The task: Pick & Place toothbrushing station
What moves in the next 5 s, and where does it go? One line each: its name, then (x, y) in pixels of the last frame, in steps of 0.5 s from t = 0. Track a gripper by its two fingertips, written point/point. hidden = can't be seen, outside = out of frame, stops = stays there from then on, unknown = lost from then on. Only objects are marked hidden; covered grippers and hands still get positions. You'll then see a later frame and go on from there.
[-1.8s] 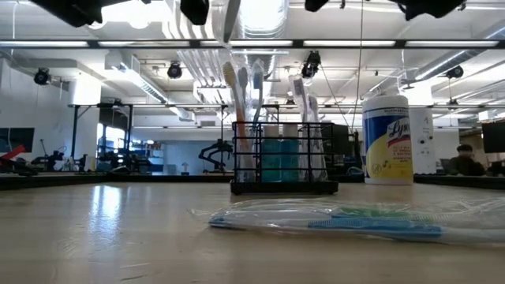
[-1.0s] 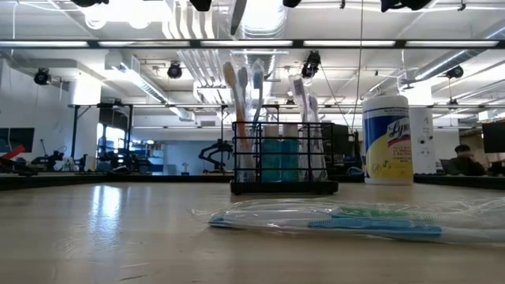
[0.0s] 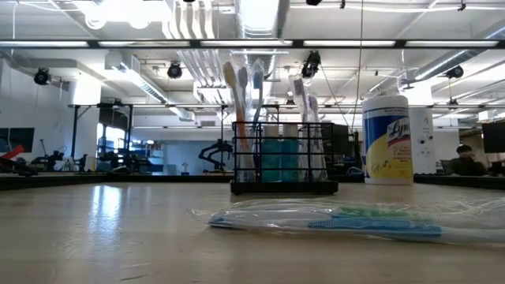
first wrapped green toothbrush: (282, 11) (300, 35) (318, 60) (322, 80) (322, 99) (308, 130) (310, 121) (310, 124) (311, 127) stops
robot's left gripper: outside outside outside outside outside outside outside outside outside (134, 17)/(133, 16) outside
robot's right gripper: outside outside (312, 30)/(311, 30) (316, 51)/(316, 51) (313, 68)/(313, 68) (294, 109)/(294, 109) (297, 95)/(298, 96) (301, 105)/(303, 106) (311, 49)/(313, 57) outside outside

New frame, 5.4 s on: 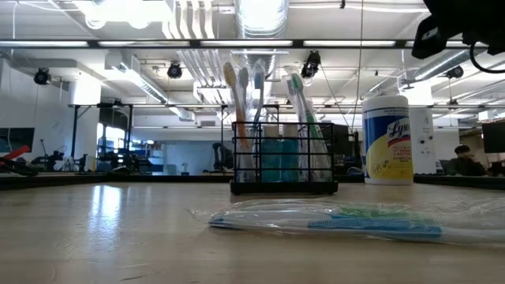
second wrapped green toothbrush: (365, 212) (365, 212) (365, 212) (365, 211) (367, 210) (308, 88) hidden (124, 19) (122, 15) (154, 10) (195, 5)
robot's left gripper: outside outside (420, 133)/(435, 124) (378, 196)/(386, 196) (356, 226)/(361, 231) (380, 107)/(380, 106) outside outside outside outside outside

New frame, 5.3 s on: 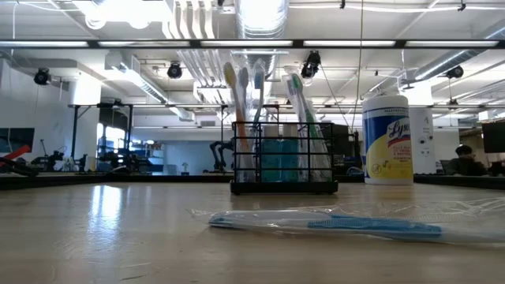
second wrapped green toothbrush: (220, 2) (221, 3) (222, 5) (299, 9) (306, 30) (312, 51) (319, 76) (322, 101) (315, 119) (317, 125) (317, 120)
robot's right gripper: outside outside outside outside outside (306, 30)/(306, 30) (313, 61)/(312, 61) (316, 81)/(316, 82) (303, 104)/(302, 104) (310, 115)/(310, 117) (311, 108)/(310, 112)

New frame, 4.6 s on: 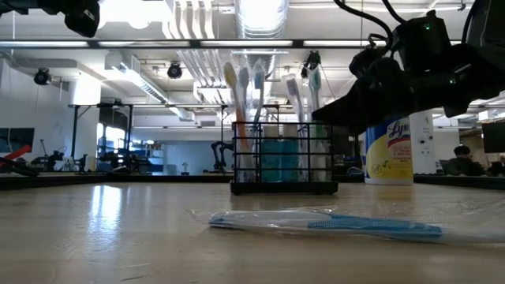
robot's left gripper: outside outside outside (135, 62)/(135, 62) (171, 107)/(171, 107) (220, 141)/(220, 141) (227, 146)/(227, 146) (228, 147)/(228, 147) (228, 146)/(228, 145) (198, 127)/(198, 127) (141, 9)/(141, 9)
robot's right gripper: (312, 117)/(311, 119) (311, 105)/(309, 110) (323, 87)/(320, 94) (356, 85)/(354, 92) (363, 125)/(363, 125) (350, 143)/(350, 143) (337, 156)/(337, 157) (326, 159)/(326, 159) (329, 161)/(329, 161) (353, 122)/(353, 122) outside

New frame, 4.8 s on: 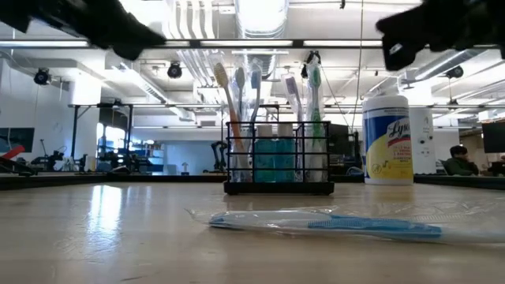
wrapped blue and white toothbrush: (359, 226) (359, 226) (359, 226) (359, 226) (359, 226) (359, 226) (359, 226) (359, 226) (362, 225) (372, 223) hidden
robot's left gripper: (169, 46)/(168, 45) (116, 24)/(115, 24) (111, 45)/(111, 45) outside outside (350, 13)/outside (413, 115)/(441, 94) (396, 194)/(425, 193) (386, 272)/outside (434, 227)/(438, 229) outside
robot's right gripper: (376, 27)/(375, 27) outside (419, 25)/(418, 25) (418, 30)/(418, 30) (418, 37)/(418, 38) (418, 37)/(418, 37) (411, 37)/(410, 38) (411, 39)/(410, 39) (410, 42)/(410, 42) stops

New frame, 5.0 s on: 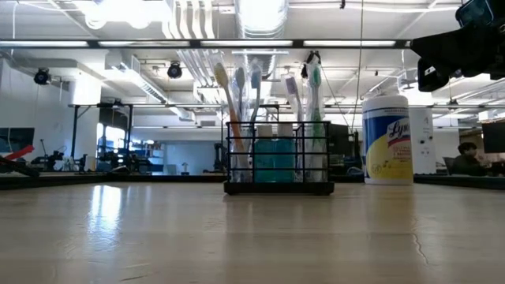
wrapped blue and white toothbrush: hidden (101, 14) (105, 24) (105, 9) hidden hidden hidden hidden hidden hidden (264, 21)
robot's left gripper: outside outside (119, 6)/(118, 5) outside outside outside outside outside outside outside outside
robot's right gripper: (411, 44)/(411, 44) (411, 43)/(411, 43) (411, 44)/(410, 44) (408, 30)/(407, 30) outside outside outside outside outside outside outside

